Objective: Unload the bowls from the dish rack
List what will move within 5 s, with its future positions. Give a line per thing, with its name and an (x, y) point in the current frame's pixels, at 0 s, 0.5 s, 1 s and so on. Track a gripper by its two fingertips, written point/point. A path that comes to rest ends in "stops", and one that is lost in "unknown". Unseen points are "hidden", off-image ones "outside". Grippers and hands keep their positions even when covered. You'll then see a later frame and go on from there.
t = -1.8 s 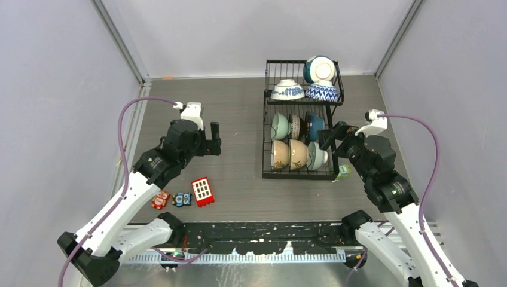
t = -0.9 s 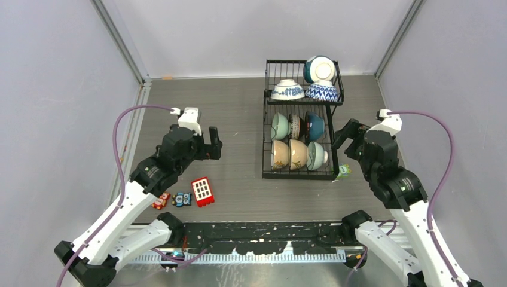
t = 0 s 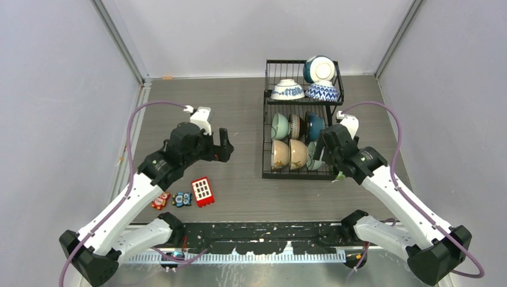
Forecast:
robot's left gripper: (210, 144)/(233, 148) (255, 153)/(272, 155) (268, 154)/(280, 153) (271, 151)/(280, 149) (275, 155)/(281, 153) (279, 155)/(282, 154) stops

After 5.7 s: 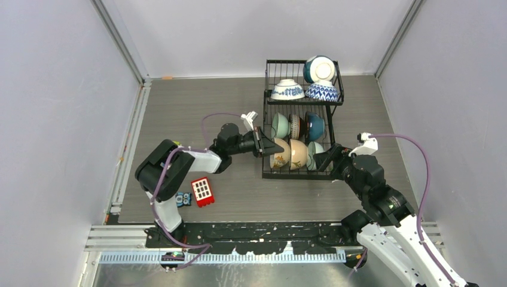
beige bowl: (279, 153) (266, 149) (254, 145) (245, 158) (239, 170) (235, 177) (232, 179) (231, 180) (232, 182) (237, 179) (249, 174)
robot's left gripper: (282, 149)/(283, 148) (280, 142)/(281, 142) (265, 141)/(266, 142) (241, 179)/(242, 181) (234, 190)/(234, 192) (231, 194)/(230, 196) (228, 194)/(228, 196) (226, 196)/(226, 198) (227, 198)/(226, 200) (232, 173)/(229, 202) (217, 151)/(233, 179)
robot's right gripper: (315, 155)/(334, 160) (315, 155)/(334, 160) (305, 150)/(323, 151) (275, 138)/(294, 133) (255, 152)/(275, 142) (243, 164)/(259, 152) (241, 167)/(253, 157) (240, 170)/(247, 164) (242, 172)/(244, 170) (245, 172)/(247, 170) (269, 159)/(272, 158)

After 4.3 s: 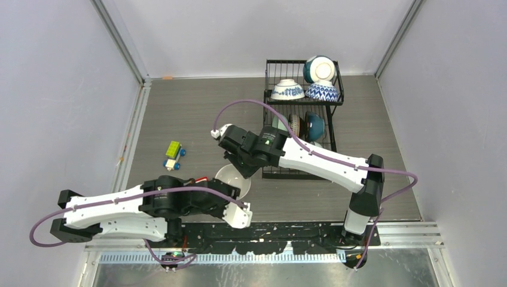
beige bowl: (233, 182) (244, 175) (259, 171) (262, 166) (259, 162) (257, 162) (255, 161) (254, 162) (253, 162) stops
robot's left gripper: (230, 186)/(226, 202) (225, 160)/(232, 189) (227, 159)/(250, 177) (232, 163)/(255, 157) (229, 172)/(252, 163) (231, 169)/(244, 164) (234, 168)/(244, 165) (239, 167)/(244, 165) (241, 167)/(243, 167) stops
robot's right gripper: (243, 172)/(245, 171) (257, 166)/(259, 164) (278, 163)/(280, 162) (276, 160)/(279, 160) (272, 158)/(274, 157) (270, 159)/(273, 159) (269, 159)/(272, 159) (268, 160)/(271, 160) (267, 160)/(269, 160) (259, 159)/(271, 159) (261, 158)/(266, 158)

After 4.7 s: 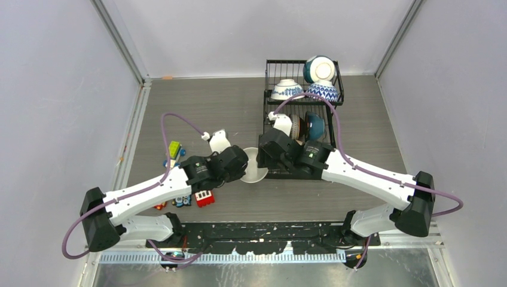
beige bowl: (252, 165) (251, 165) (250, 166) (250, 166) (248, 164) (236, 155) (225, 145) (203, 117) (186, 97) (180, 96) (179, 102)
robot's left gripper: (239, 169)/(241, 169) (234, 173)/(237, 172) (233, 170)/(240, 167) (234, 171)/(240, 169) (235, 171)/(239, 170) (235, 170)/(236, 170) (214, 155)/(214, 155) (191, 118)/(192, 118) (175, 113)/(175, 112) (175, 109)/(175, 108) (172, 112)/(172, 111)
robot's right gripper: (258, 158)/(270, 158) (263, 163)/(264, 163) (267, 162)/(267, 162) (266, 161)/(266, 161) (266, 161)/(267, 161) (255, 162)/(271, 159) (265, 157)/(290, 152) (274, 175)/(295, 168) (282, 173)/(304, 165) (286, 168)/(309, 162) (286, 168)/(310, 161)

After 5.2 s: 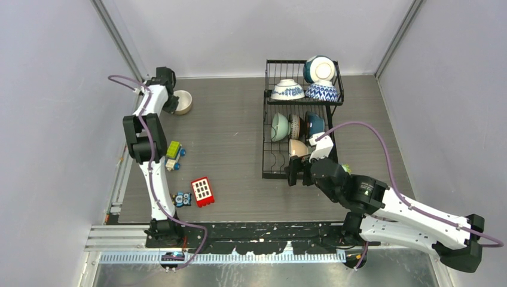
robot's left gripper: (173, 112)/(173, 111) (172, 112)/(173, 110) (172, 115)/(177, 106) (168, 103)/(179, 86) (198, 124)/(219, 114) (210, 150)/(232, 148) (220, 153)/(239, 153) (248, 160)/(264, 162) (270, 157)/(285, 156) (281, 157)/(292, 155) (289, 154)/(298, 153)
robot's right gripper: (286, 168)/(310, 161) (287, 167)/(311, 161) (288, 167)/(312, 161) (289, 162)/(313, 157) (287, 153)/(312, 148) (278, 143)/(304, 140) (286, 145)/(312, 144) (301, 146)/(324, 151) (311, 152)/(332, 160) stops

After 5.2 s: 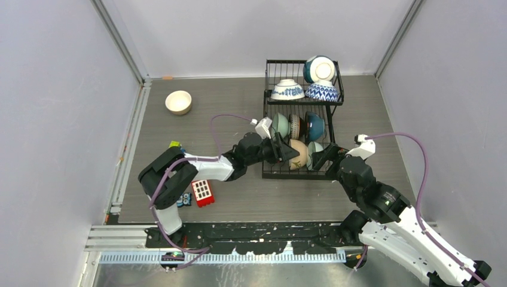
beige bowl: (298, 155) (298, 155) (298, 155) (298, 155) (298, 155) (299, 155) (298, 155) (297, 155) (300, 153) (300, 147) (280, 150)
robot's left gripper: (290, 154)/(298, 152) (294, 155)/(301, 154) (297, 155)/(301, 155) (299, 155)/(302, 155) (301, 154)/(302, 154) (302, 154)/(303, 154) (302, 154)/(303, 153) (298, 152)/(299, 152) (302, 150)/(302, 150) (303, 145)/(303, 145) (281, 156)/(282, 157)
robot's right gripper: (313, 154)/(334, 161) (313, 154)/(334, 161) (314, 155)/(335, 162) (315, 156)/(336, 163) (315, 157)/(336, 164) (316, 157)/(337, 164) (313, 155)/(335, 160) (312, 154)/(333, 159) (310, 155)/(331, 158) (311, 153)/(331, 156) (305, 140)/(325, 136)

